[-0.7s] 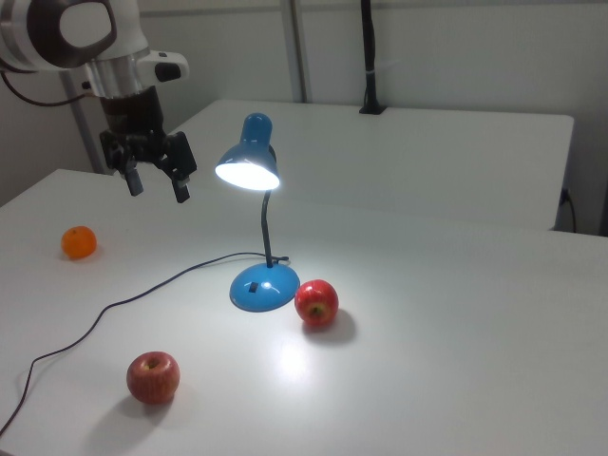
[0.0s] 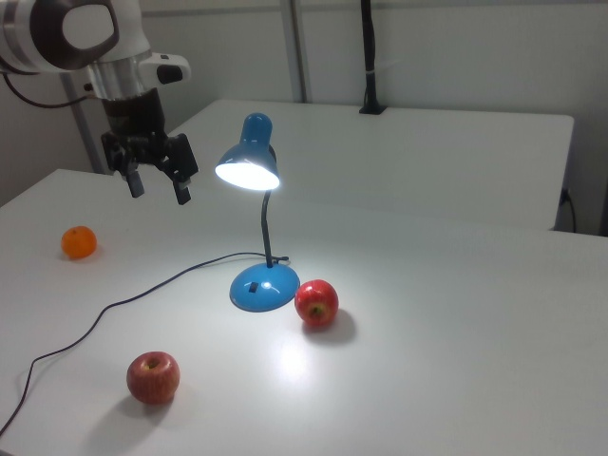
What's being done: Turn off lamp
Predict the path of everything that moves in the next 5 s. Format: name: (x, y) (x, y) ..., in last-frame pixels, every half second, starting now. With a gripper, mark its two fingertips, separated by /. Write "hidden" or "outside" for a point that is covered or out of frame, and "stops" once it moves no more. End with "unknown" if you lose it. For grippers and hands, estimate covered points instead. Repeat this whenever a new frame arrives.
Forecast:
robot gripper: (139, 196)/(183, 202) (147, 201)/(177, 205) (156, 207)/(171, 208) (171, 225)/(178, 224) (196, 254)/(202, 253) (221, 274)/(227, 274) (242, 291)/(247, 291) (246, 292)/(251, 292) (250, 293)/(255, 292) (250, 294)/(255, 293) (233, 293)/(238, 292)

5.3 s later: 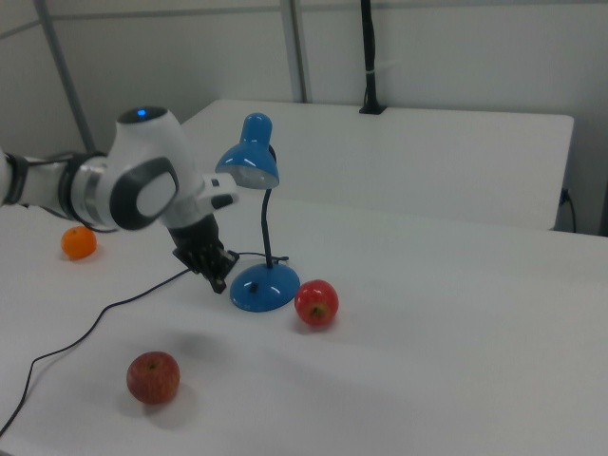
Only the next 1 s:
robot gripper: (217, 292)/(222, 291) (186, 245)/(196, 245) (156, 198)/(169, 199)

